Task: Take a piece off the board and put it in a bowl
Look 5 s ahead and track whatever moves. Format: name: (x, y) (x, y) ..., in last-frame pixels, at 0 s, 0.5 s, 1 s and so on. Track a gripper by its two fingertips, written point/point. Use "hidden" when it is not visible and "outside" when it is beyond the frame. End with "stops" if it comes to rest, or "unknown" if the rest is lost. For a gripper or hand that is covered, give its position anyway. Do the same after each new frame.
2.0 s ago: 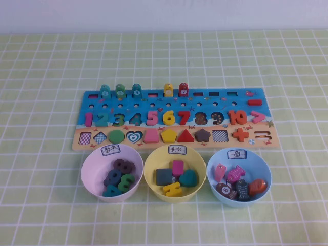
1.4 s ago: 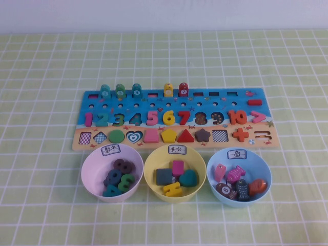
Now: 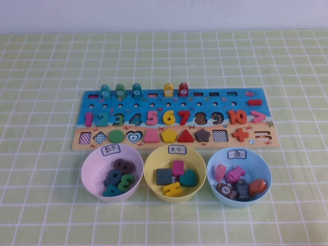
robot's left gripper: outside outside (18, 93)/(18, 93) (75, 105)/(79, 107) (68, 117)/(85, 122) (72, 112)/(88, 115) (80, 115)/(96, 119) (77, 116)/(94, 120) (77, 116)/(91, 118) stops

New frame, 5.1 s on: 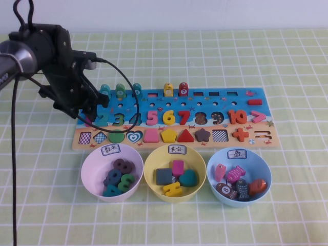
blue and tan puzzle board: (175, 119) (175, 119) (175, 120) (176, 121) (177, 122) (177, 123) (177, 123) (177, 123) (176, 125) stops
robot's left gripper: (78, 116)/(92, 119) (84, 121)/(90, 122) (87, 121)/(91, 122) (88, 121)/(92, 122) (89, 121)/(92, 122) (89, 121)/(92, 122) (88, 121)/(92, 122) stops

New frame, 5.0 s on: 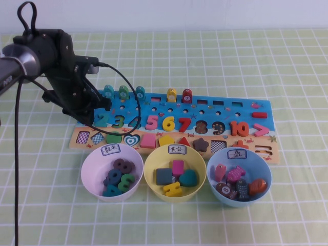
robot's left gripper: (86, 121)/(89, 121) (87, 121)/(90, 121) (88, 121)/(91, 121) (88, 121)/(91, 121) (88, 121)/(91, 121) (88, 121)/(91, 121) (87, 107)/(90, 107) (84, 102)/(86, 103) (90, 80)/(93, 82) (156, 116)/(159, 119) (111, 148)/(114, 151)
robot's right gripper: outside (302, 99)/(302, 99) (265, 124)/(265, 124) (255, 128)/(255, 128) (252, 132)/(252, 132) stops

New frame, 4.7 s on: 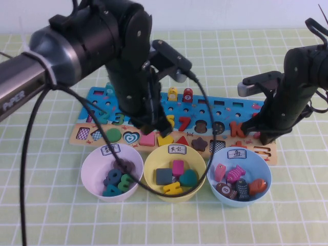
robot's left gripper: (144, 128)/(146, 130) (113, 154)/(115, 157) (102, 151)/(105, 153) (107, 157)/(119, 166) (113, 117)/(126, 126) (109, 78)/(112, 80) (98, 98)/(99, 98) (33, 114)/(33, 114) outside outside outside
robot's right gripper: (250, 134)/(250, 134) (250, 134)/(250, 134) (249, 133)/(249, 133) (249, 133)/(249, 133) (250, 133)/(250, 133) (253, 127)/(253, 127) (264, 67)/(264, 67) (307, 33)/(307, 33) (303, 34)/(303, 34) (300, 55)/(300, 55) (314, 66)/(314, 66)

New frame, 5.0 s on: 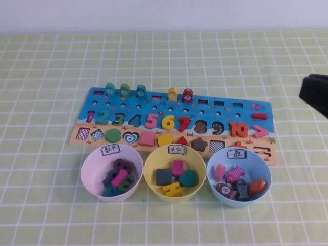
robot's right gripper: (314, 66)/(314, 66) outside outside outside outside outside outside stops

